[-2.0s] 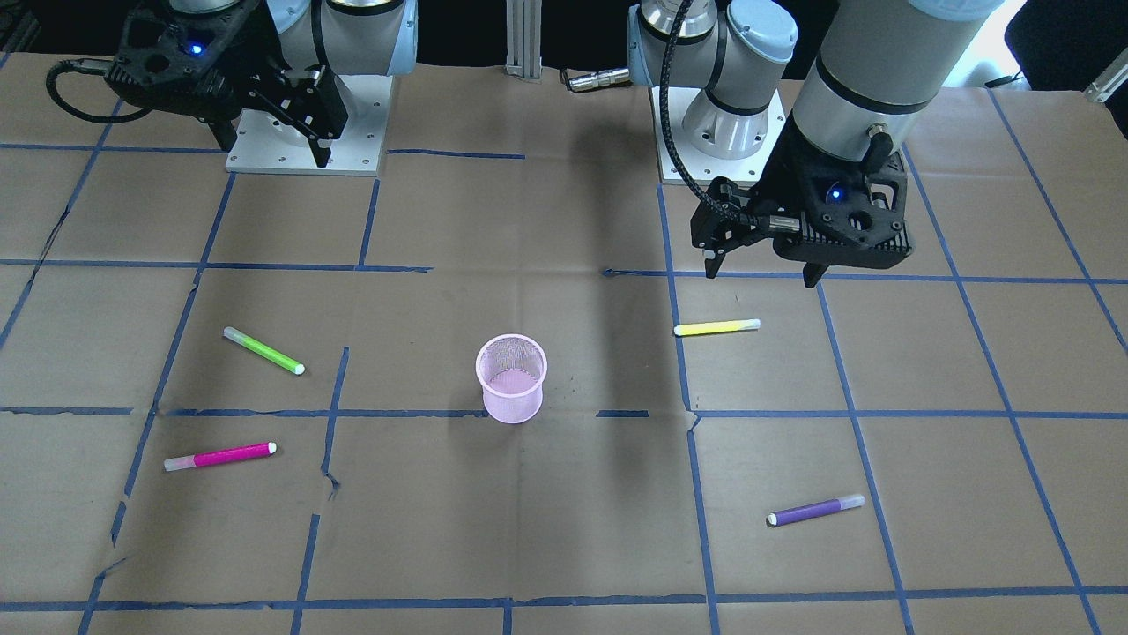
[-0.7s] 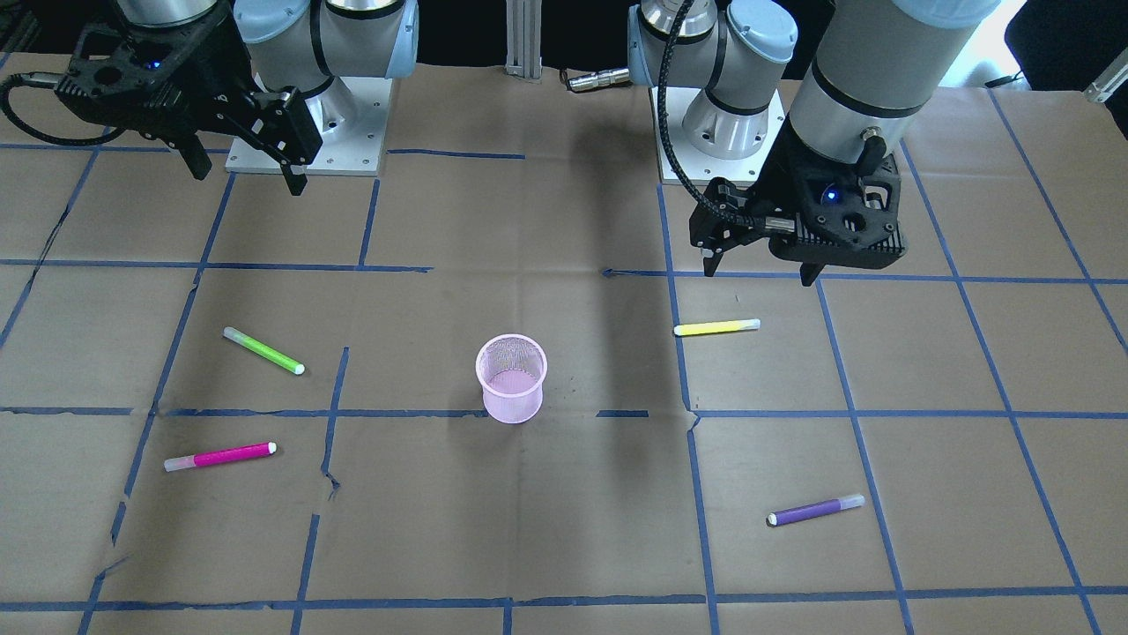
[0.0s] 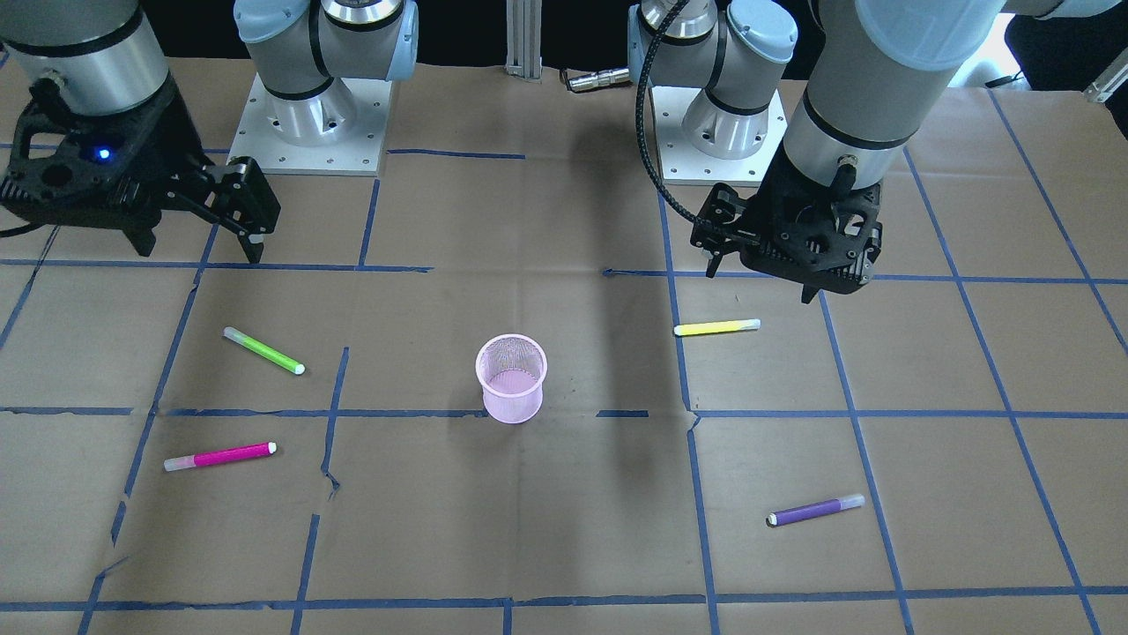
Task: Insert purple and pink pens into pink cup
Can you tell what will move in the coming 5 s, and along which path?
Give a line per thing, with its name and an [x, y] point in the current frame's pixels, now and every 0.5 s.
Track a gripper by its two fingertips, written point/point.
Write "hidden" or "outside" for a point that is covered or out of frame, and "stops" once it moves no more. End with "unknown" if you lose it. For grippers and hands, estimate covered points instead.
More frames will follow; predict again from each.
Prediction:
purple pen: [816, 510] [816, 510] [816, 510] [816, 510] [816, 510] [816, 510] [816, 510] [816, 510] [816, 509] [814, 507] [779, 481]
robot's left gripper: [799, 294]/[713, 272] [812, 336]/[734, 291] [819, 377]/[767, 310] [793, 454]/[761, 383] [767, 516]/[753, 447] [782, 534]/[767, 467] [790, 540]/[771, 474] [787, 541]/[767, 476] [784, 533]/[771, 490] [781, 521]/[776, 504] [780, 514]/[773, 496]
robot's right gripper: [259, 252]/[161, 243] [189, 319]/[79, 348] [157, 345]/[73, 404] [165, 348]/[105, 410] [200, 392]/[151, 452] [212, 412]/[169, 472] [221, 424]/[184, 484] [229, 426]/[195, 487] [230, 425]/[197, 485] stops

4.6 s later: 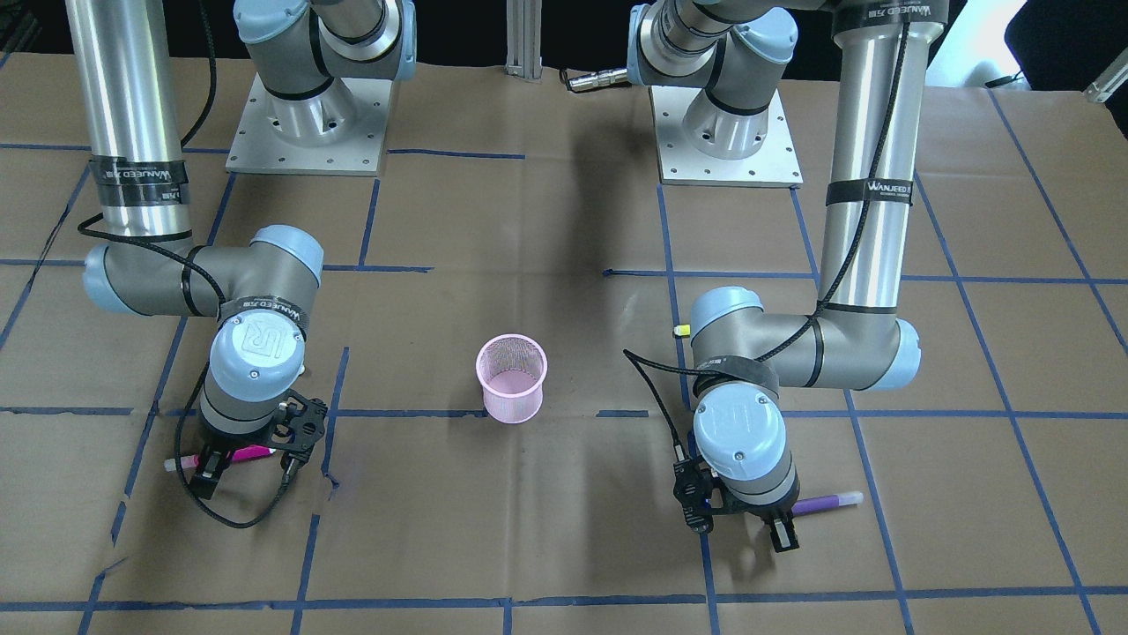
purple pen: [814, 506] [773, 477] [731, 448] [652, 404] [573, 360] [536, 352] [517, 358] [498, 364] [503, 376] stops
pink pen: [220, 457] [221, 456] [222, 455] [222, 456] [222, 457] [215, 433] [206, 401] [197, 368] [226, 324] [266, 311] [308, 312]
robot's left gripper: [782, 522]/[776, 504] [778, 511]/[771, 493] [709, 472]/[698, 456] [627, 412]/[613, 397] [528, 371]/[514, 355] [492, 381]/[480, 366] [466, 375]/[455, 360] [470, 387]/[458, 371] [504, 404]/[463, 355] [539, 365]/[481, 313] [670, 310]/[590, 270]
robot's right gripper: [233, 424]/[204, 485] [231, 426]/[205, 483] [225, 435]/[208, 470] [220, 448]/[215, 460] [218, 454]/[213, 466] [198, 448]/[192, 461] [206, 409]/[200, 422] [194, 354]/[188, 368] [228, 316]/[222, 330] [244, 305]/[237, 320] [272, 306]/[265, 321]

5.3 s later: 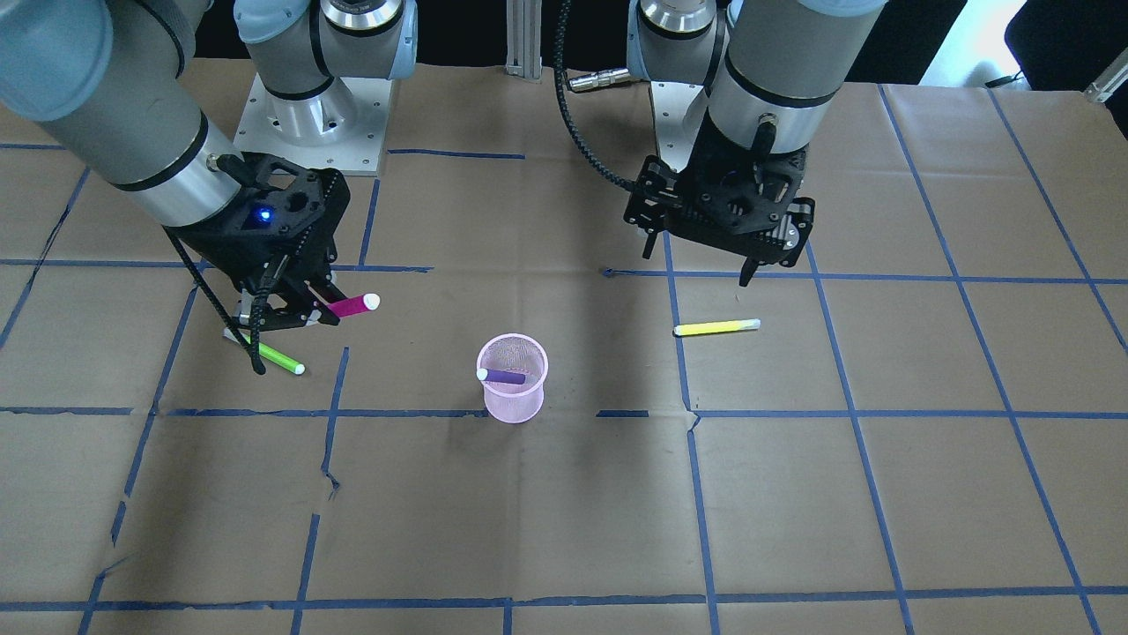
pink pen: [331, 312] [434, 325] [485, 333] [499, 340] [513, 346] [517, 358] [518, 372] stops
robot's left gripper: [736, 279]/[649, 253] [792, 262]/[703, 251] [807, 251]/[718, 243] [811, 253]/[724, 247] [800, 256]/[716, 252] stops
robot's right gripper: [335, 308]/[328, 323] [455, 328]/[449, 341] [517, 332]/[510, 344] [522, 332]/[515, 342] [523, 347]/[516, 357] [525, 353]/[517, 364] [535, 332]/[497, 382] [518, 312]/[464, 370] [416, 298]/[339, 333] [321, 248]/[236, 240] [295, 208]/[209, 187]

